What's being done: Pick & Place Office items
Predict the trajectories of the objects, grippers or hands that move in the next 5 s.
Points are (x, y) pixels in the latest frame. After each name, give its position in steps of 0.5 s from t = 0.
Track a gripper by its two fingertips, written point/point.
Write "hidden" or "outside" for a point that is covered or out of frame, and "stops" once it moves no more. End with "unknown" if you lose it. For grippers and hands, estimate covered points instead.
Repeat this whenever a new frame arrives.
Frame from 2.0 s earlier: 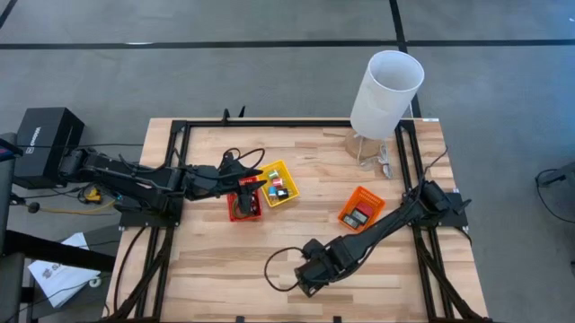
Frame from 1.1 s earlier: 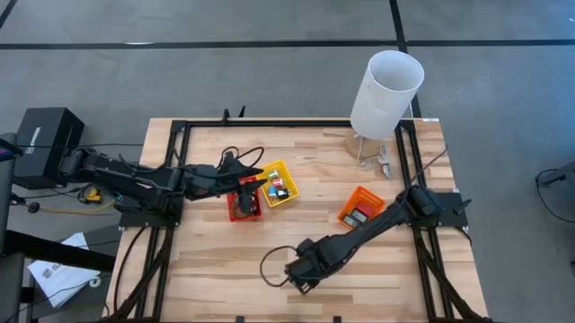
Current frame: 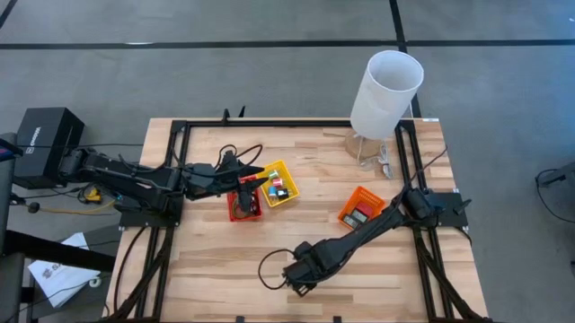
robot's left gripper: (265, 169)/(268, 178) (265, 169)/(269, 177) (265, 169)/(269, 177) (265, 169)/(269, 177) (265, 168)/(269, 177) (266, 168)/(269, 177) (266, 168)/(269, 177) (259, 161)/(263, 170) (247, 152)/(250, 162) (239, 147)/(242, 157) (235, 145)/(238, 155)
robot's right gripper: (311, 280)/(321, 271) (311, 280)/(321, 272) (310, 277)/(320, 270) (309, 273)/(320, 267) (308, 271)/(318, 266) (311, 272)/(319, 267) (311, 271)/(317, 265) (320, 255)/(326, 249) (309, 210)/(314, 203) (293, 179)/(297, 172) (276, 176)/(280, 170)

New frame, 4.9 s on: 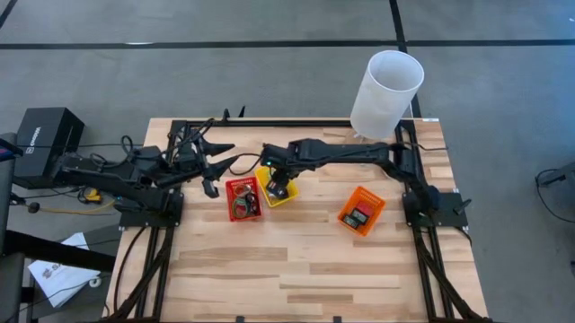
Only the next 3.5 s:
robot's left gripper: (236, 146)/(239, 156) (235, 145)/(238, 155) (235, 145)/(238, 155) (234, 144)/(237, 154) (224, 144)/(226, 154) (209, 147)/(212, 157) (211, 155)/(214, 164) (213, 156)/(215, 165)
robot's right gripper: (279, 176)/(283, 170) (275, 178)/(279, 171) (276, 185)/(282, 175) (267, 177)/(273, 164) (299, 183)/(303, 166) (340, 208)/(339, 190) (357, 213)/(354, 195) (364, 219)/(359, 202)

